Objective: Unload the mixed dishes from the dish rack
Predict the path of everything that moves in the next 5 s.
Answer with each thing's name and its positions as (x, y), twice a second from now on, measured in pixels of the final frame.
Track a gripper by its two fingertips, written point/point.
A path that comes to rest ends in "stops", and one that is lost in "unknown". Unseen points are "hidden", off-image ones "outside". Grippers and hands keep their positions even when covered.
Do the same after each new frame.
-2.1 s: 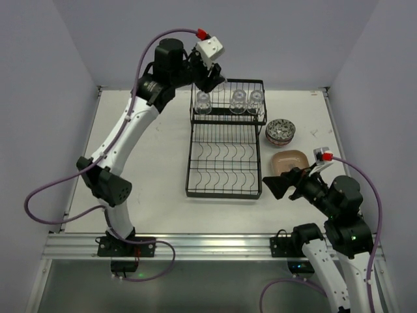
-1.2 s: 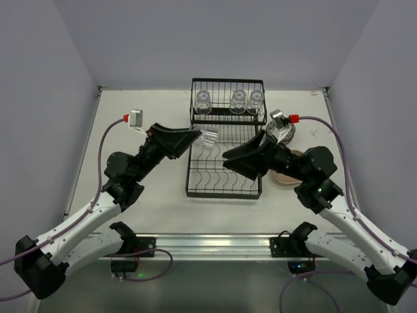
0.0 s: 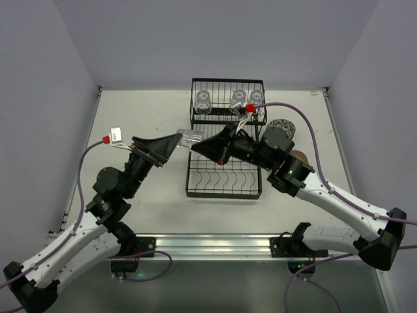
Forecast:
clear drinking glass: (190, 140) hidden (205, 213) (203, 215) stops
robot's left gripper: (175, 137)/(180, 133) (127, 142)/(148, 134) (101, 149)/(129, 142) (97, 152)/(126, 145) (98, 152)/(127, 146) (111, 140)/(141, 139) (155, 88)/(184, 96) (138, 128)/(165, 136) (135, 148)/(161, 156) stops
robot's right gripper: (193, 146)/(193, 146) (202, 169)/(203, 168) (207, 218)/(207, 217) (199, 222)/(200, 221) (196, 226)/(200, 219) (193, 217)/(204, 201) (247, 168)/(269, 160) (239, 98)/(259, 95) (233, 84)/(250, 81) (233, 92)/(248, 89) (232, 96)/(246, 93)

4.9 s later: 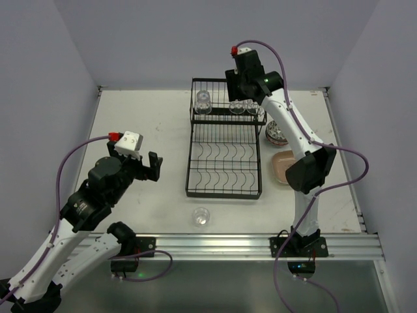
clear drinking glass: (238, 102) (237, 102) (240, 102) (240, 122) (238, 143) (235, 146) (238, 141) hidden hidden hidden (222, 214)
robot's left gripper: (136, 151)/(162, 158) (138, 151)/(163, 159) (167, 137)/(187, 150) (212, 139)/(206, 161) (226, 151)/(213, 171) (227, 150)/(220, 160) (233, 150)/(233, 150) (242, 175)/(242, 175) (229, 221)/(229, 221) (228, 226)/(228, 226) (222, 224)/(222, 224)
robot's right gripper: (232, 96)/(246, 93) (232, 96)/(246, 94) (239, 89)/(253, 87) (252, 135)/(259, 123) (246, 145)/(249, 130) (242, 149)/(244, 134) (243, 153)/(250, 128) (306, 144)/(331, 151) (306, 157)/(334, 163) (299, 161)/(326, 164) (298, 161)/(325, 164)

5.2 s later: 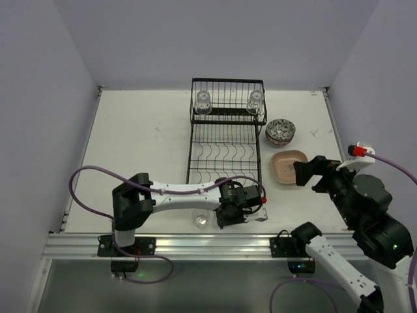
clear drinking glass: (255, 102) (255, 102) (255, 102) (255, 102) (255, 102) (255, 102) (255, 101) (255, 100) (249, 87) (235, 83) (215, 116)
robot's left gripper: (222, 224)/(223, 226) (224, 201)/(230, 225) (228, 143)/(245, 165) (236, 81)/(250, 99) (245, 89)/(254, 107) (251, 86)/(258, 104) (255, 88)/(260, 101) (257, 90)/(261, 100) (249, 76)/(256, 85) (224, 68)/(232, 74) (203, 114)/(204, 118)
robot's right gripper: (296, 161)/(323, 164) (291, 158)/(319, 160) (288, 146)/(315, 148) (288, 154)/(314, 154) (286, 161)/(312, 159) (286, 166)/(312, 163) (285, 169)/(310, 166) (285, 170)/(311, 166) (286, 170)/(311, 166) (275, 156)/(294, 148) (231, 138)/(235, 129)

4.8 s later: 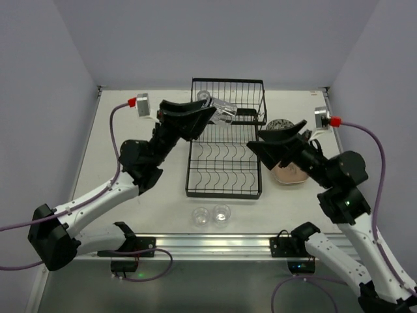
clear drinking glass: (221, 111) (208, 122) (207, 124) (228, 129) hidden hidden (241, 215) stops
robot's left gripper: (210, 99)/(213, 105) (200, 114)/(200, 117) (199, 117)/(199, 120) (191, 117)/(193, 120) (150, 125)/(172, 122) (133, 134)/(161, 135) (126, 137)/(155, 139) (126, 138)/(155, 140) (127, 139)/(156, 141) (141, 137)/(169, 142) (135, 148)/(162, 155)
robot's right gripper: (249, 141)/(258, 131) (222, 140)/(224, 132) (208, 130)/(210, 126) (223, 132)/(223, 132) (254, 190)/(255, 190) (244, 214)/(245, 213) (239, 219)/(239, 218) (233, 222)/(236, 220) (233, 218)/(242, 212) (241, 169)/(255, 162) (217, 100)/(239, 89)

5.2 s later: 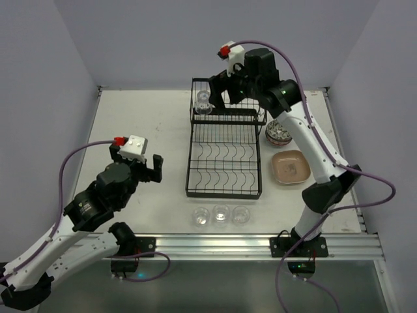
clear drinking glass: (203, 102) (203, 102) (207, 98) (214, 89) (221, 81) (236, 113) (247, 138) (245, 134) (243, 130) hidden hidden
robot's left gripper: (135, 152)/(162, 159) (140, 155)/(166, 162) (143, 154)/(168, 163) (143, 154)/(168, 163) (149, 152)/(173, 162) (205, 136)/(209, 154) (231, 143)/(223, 158) (232, 146)/(231, 149) (238, 142)/(238, 142) (253, 138)/(253, 138) (268, 204)/(268, 205)
robot's right gripper: (211, 100)/(231, 85) (205, 106)/(217, 90) (200, 106)/(207, 96) (199, 105)/(205, 95) (218, 84)/(227, 74) (249, 129)/(253, 119) (248, 142)/(249, 132) (243, 145)/(243, 135) (242, 151)/(248, 133) (314, 151)/(340, 152) (331, 168)/(360, 174)

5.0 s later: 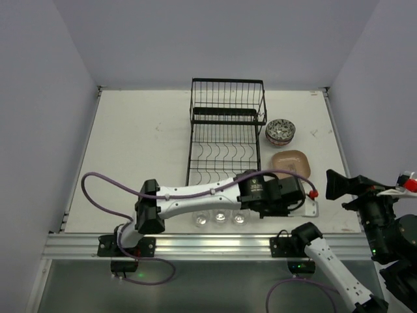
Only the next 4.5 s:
robot's left gripper: (270, 208)/(270, 208) (267, 220)/(267, 220) (263, 223)/(263, 224) (261, 222)/(261, 224) (263, 215)/(261, 230) (268, 158)/(274, 184) (143, 121)/(170, 123) (108, 145)/(136, 141) (104, 157)/(132, 152) (98, 155)/(125, 148)
robot's right gripper: (331, 169)/(360, 174) (340, 177)/(369, 181) (342, 179)/(372, 183) (337, 179)/(366, 182) (331, 179)/(361, 180) (316, 158)/(346, 160) (303, 159)/(333, 159) (312, 174)/(342, 176) (316, 177)/(346, 179) (316, 178)/(346, 180)

